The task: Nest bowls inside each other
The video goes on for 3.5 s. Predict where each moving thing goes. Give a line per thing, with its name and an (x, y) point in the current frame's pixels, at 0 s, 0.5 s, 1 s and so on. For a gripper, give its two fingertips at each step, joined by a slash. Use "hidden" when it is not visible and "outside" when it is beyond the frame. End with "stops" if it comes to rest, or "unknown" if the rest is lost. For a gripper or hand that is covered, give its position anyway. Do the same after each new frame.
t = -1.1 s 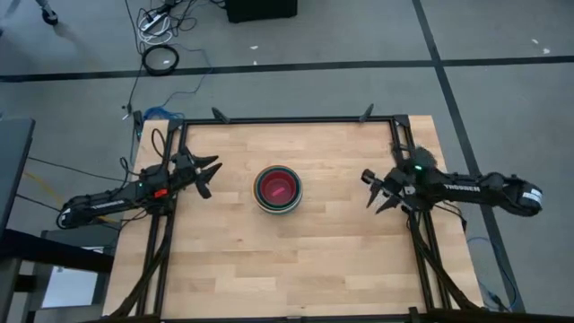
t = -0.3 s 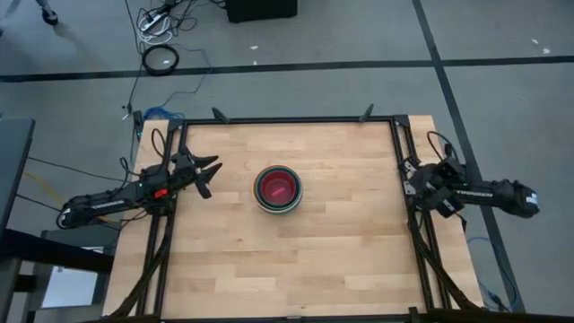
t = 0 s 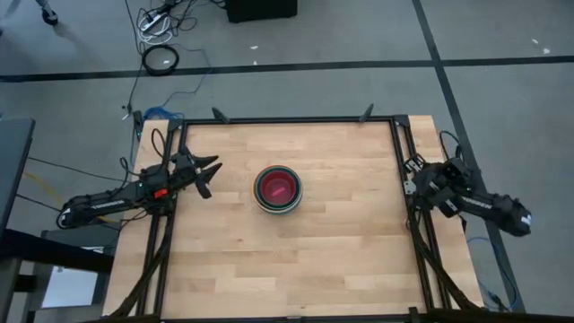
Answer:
robot's left gripper: (218, 158)/(222, 164) (222, 164)/(224, 172) (226, 173)/(228, 180) stops
robot's right gripper: (430, 201)/(423, 193) (373, 198)/(368, 192) (363, 193)/(360, 186) stops

